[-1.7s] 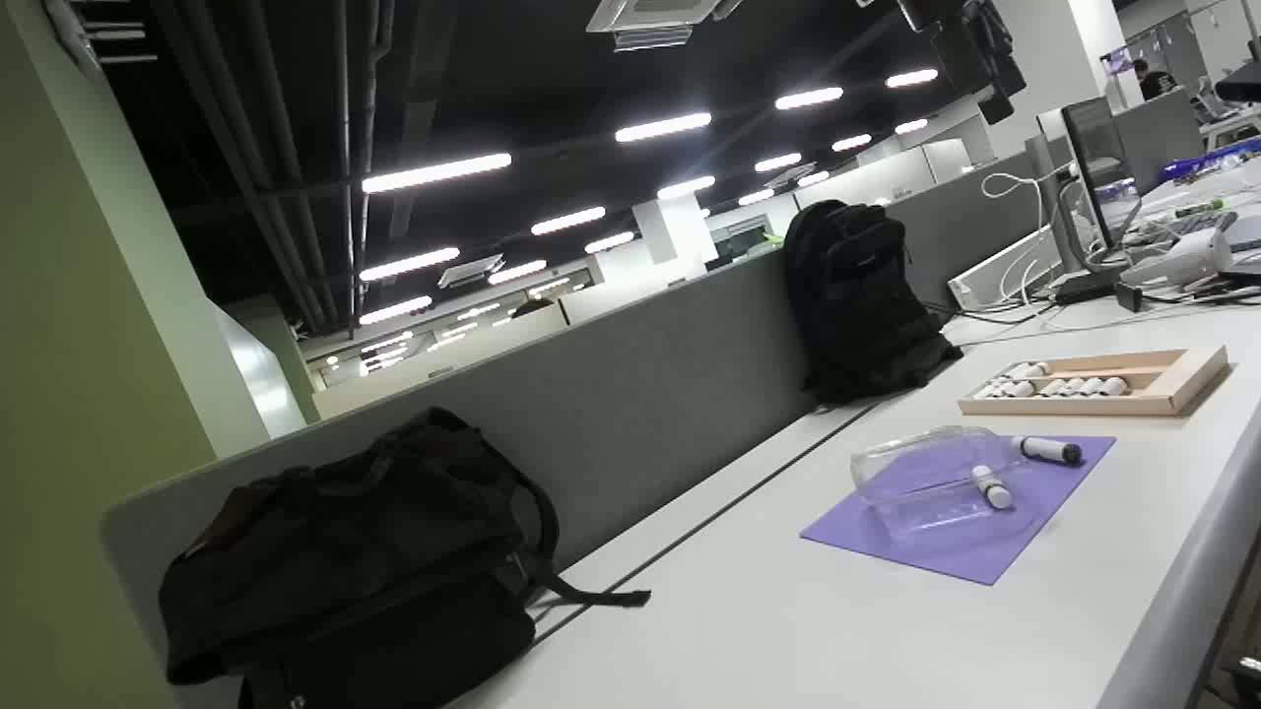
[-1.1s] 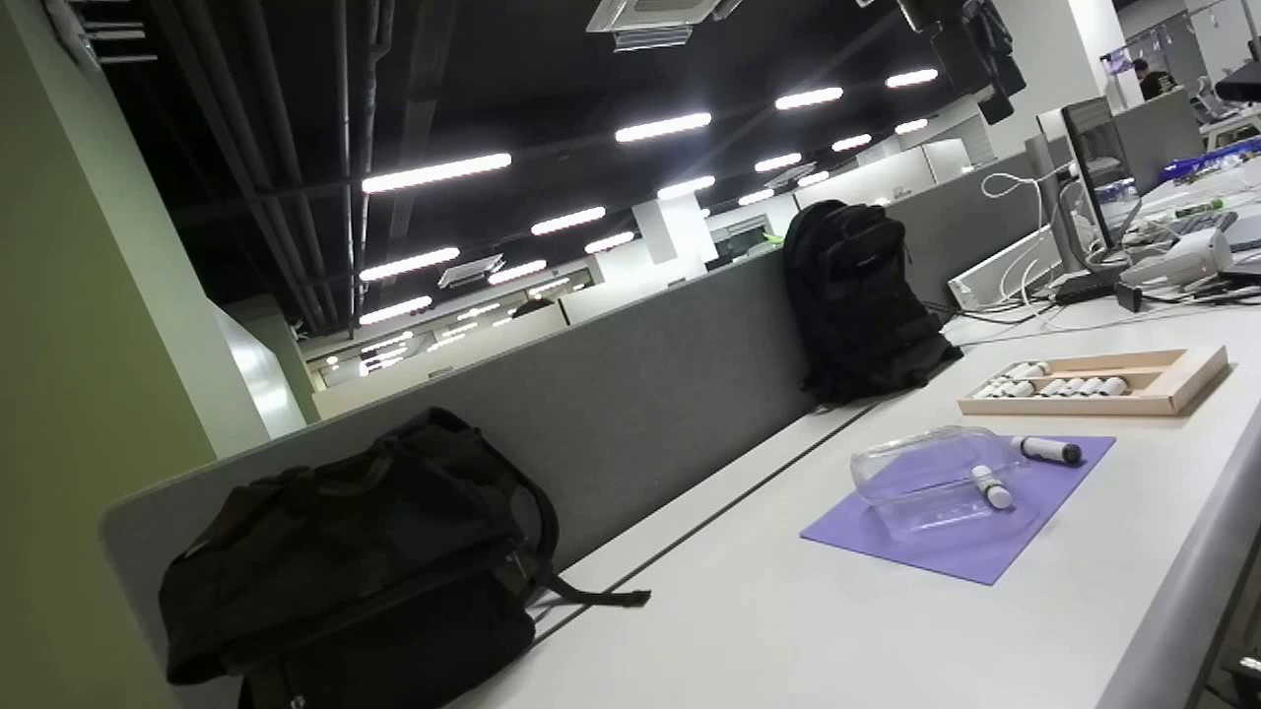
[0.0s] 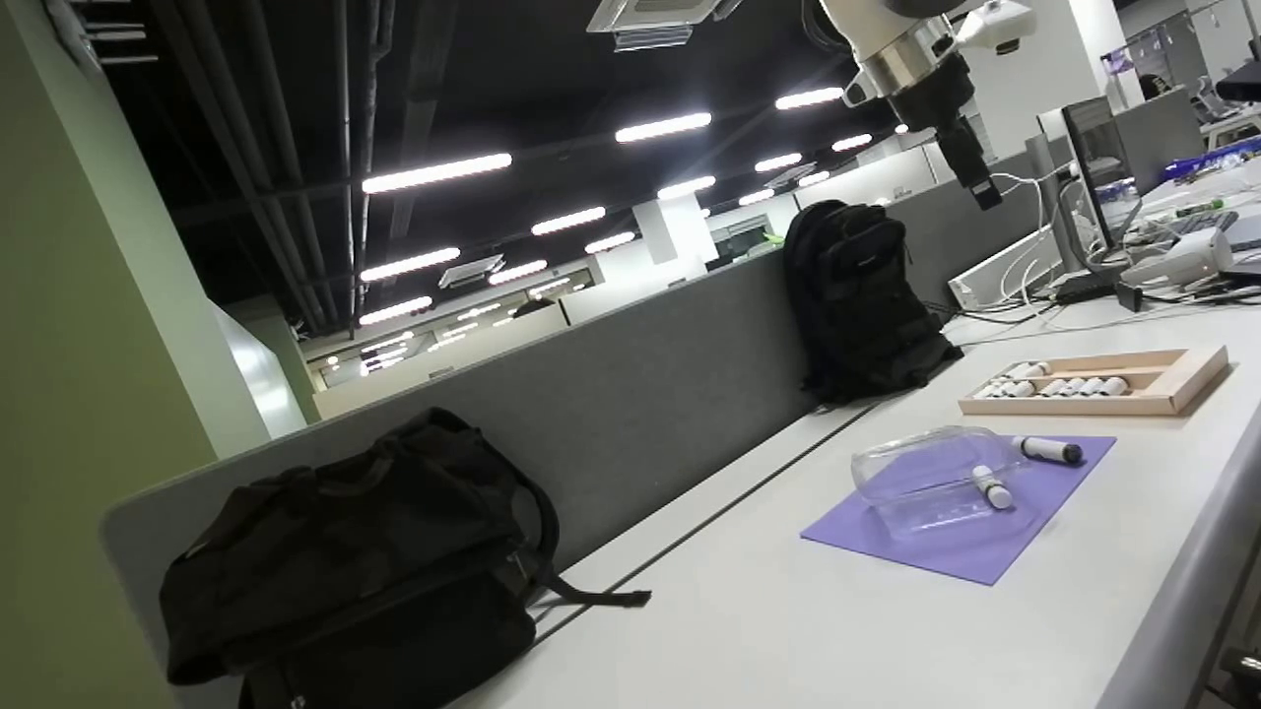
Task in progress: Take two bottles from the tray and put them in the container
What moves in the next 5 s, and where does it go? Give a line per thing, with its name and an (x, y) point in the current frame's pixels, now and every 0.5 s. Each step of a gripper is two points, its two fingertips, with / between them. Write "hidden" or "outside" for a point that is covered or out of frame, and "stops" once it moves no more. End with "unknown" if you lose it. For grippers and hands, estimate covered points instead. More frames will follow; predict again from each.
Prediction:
gripper: (977, 178)/(989, 203) (979, 182)/(991, 206) (972, 196)/(994, 220) (997, 233)/(1036, 246) (1000, 240)/(1041, 250) (998, 243)/(1043, 253) (1001, 262)/(1061, 267) (1035, 273)/(1099, 275) (1035, 275)/(1099, 277) (1089, 313)/(1157, 312) (1096, 346)/(1163, 353)

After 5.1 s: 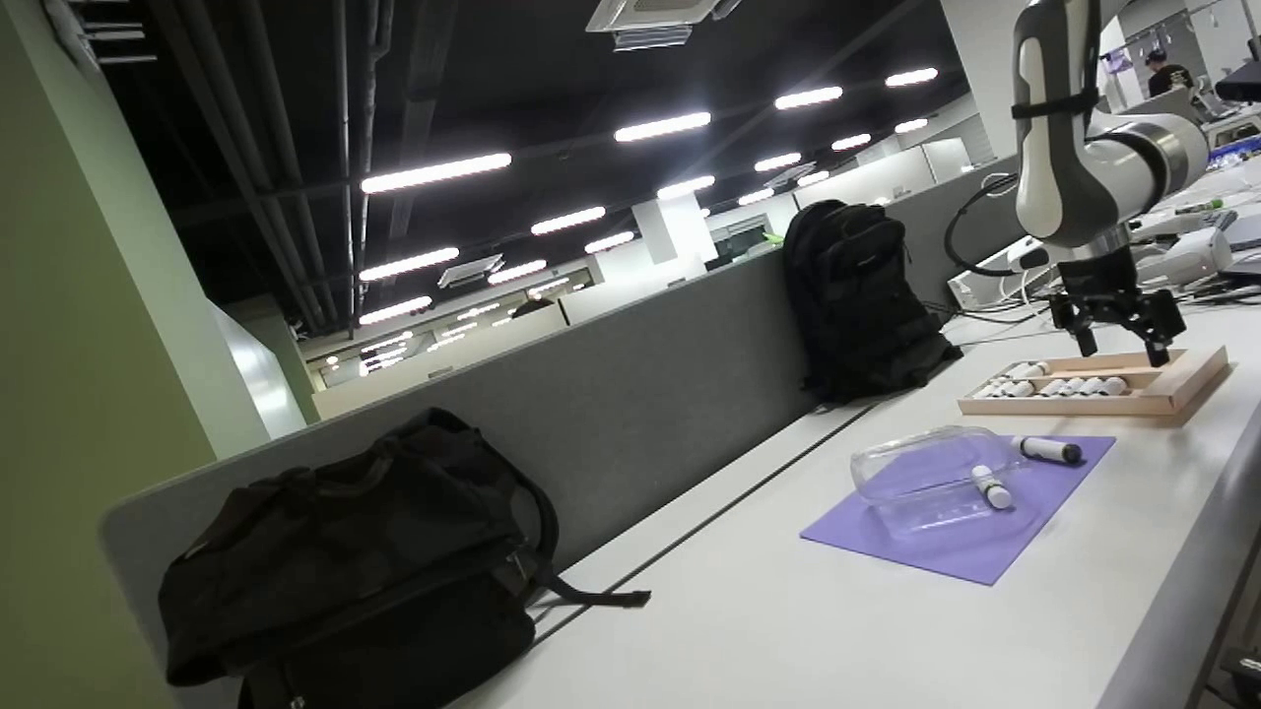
small white bottle: (1113, 386) (1113, 386) (1113, 386) (1113, 386) (1113, 386) (1110, 386) (1106, 386) (1104, 387) (1101, 388) (1095, 385) (1086, 376)
gripper: (1092, 352)/(1158, 360) (1079, 360)/(1140, 371) (1079, 360)/(1139, 373) (1075, 366)/(1138, 377) (1067, 369)/(1134, 379) (1056, 369)/(1122, 382) (1052, 363)/(1115, 379) (1058, 379)/(1122, 395) (1064, 387)/(1116, 400) (1081, 396)/(1108, 402) (1099, 402)/(1099, 402)

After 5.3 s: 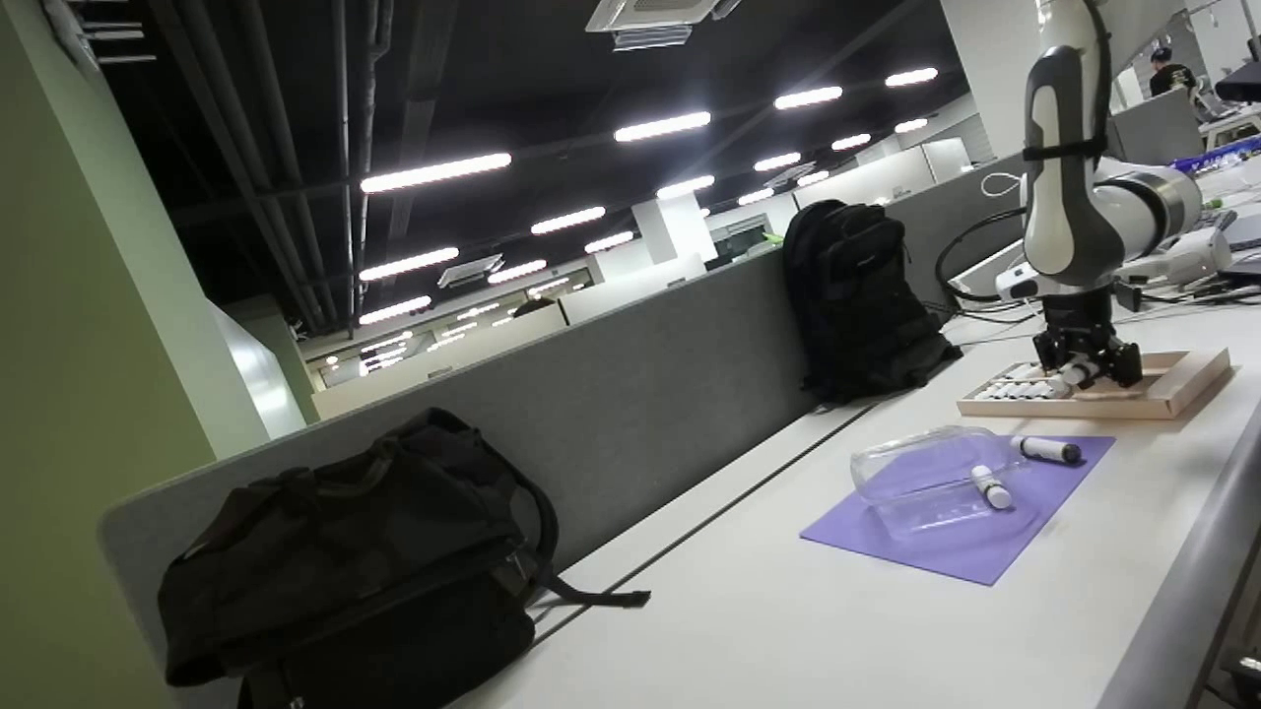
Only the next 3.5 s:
small white bottle: (1080, 370) (1021, 334) (965, 334) (963, 340) (946, 355) (905, 401) (902, 443) (912, 471)
small white bottle: (1066, 382) (1009, 342) (953, 342) (951, 347) (934, 364) (894, 413) (893, 454) (893, 459)
gripper: (1089, 391)/(1089, 391) (1033, 351)/(1033, 351) (964, 360)/(964, 360) (970, 361)/(970, 361) (956, 374)/(956, 374) (906, 435)/(906, 435) (896, 472)/(912, 471) (855, 438)/(906, 437)

